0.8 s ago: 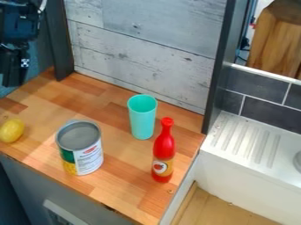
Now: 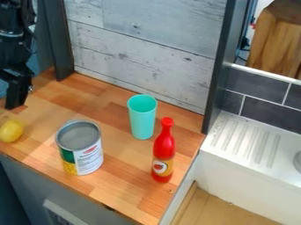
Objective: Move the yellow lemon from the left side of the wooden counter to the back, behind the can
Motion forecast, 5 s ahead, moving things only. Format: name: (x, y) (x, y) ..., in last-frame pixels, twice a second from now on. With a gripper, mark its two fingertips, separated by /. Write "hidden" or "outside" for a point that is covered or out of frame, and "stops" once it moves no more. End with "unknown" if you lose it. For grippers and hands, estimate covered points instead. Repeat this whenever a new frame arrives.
yellow lemon: (11, 131) (11, 131) (11, 131) (10, 131) (10, 130) (20, 87) (42, 78) (63, 84) (69, 87) (72, 89) (71, 89)
black robot gripper: (0, 96)/(13, 108) (0, 105)/(12, 117) (0, 114)/(10, 126) (0, 125)/(13, 138) (0, 131)/(14, 140) (8, 90)/(26, 95) (29, 81)/(47, 86) (50, 87)/(67, 93) (56, 91)/(74, 97) (57, 86)/(76, 92) (57, 72)/(79, 79)

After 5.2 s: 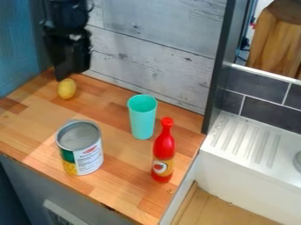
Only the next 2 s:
yellow lemon: (67, 89) (64, 89) (62, 89) stops
black robot gripper: (57, 64)/(80, 72) (79, 67)/(103, 77) (102, 70)/(125, 82) (111, 71)/(135, 84) (111, 71)/(135, 84)

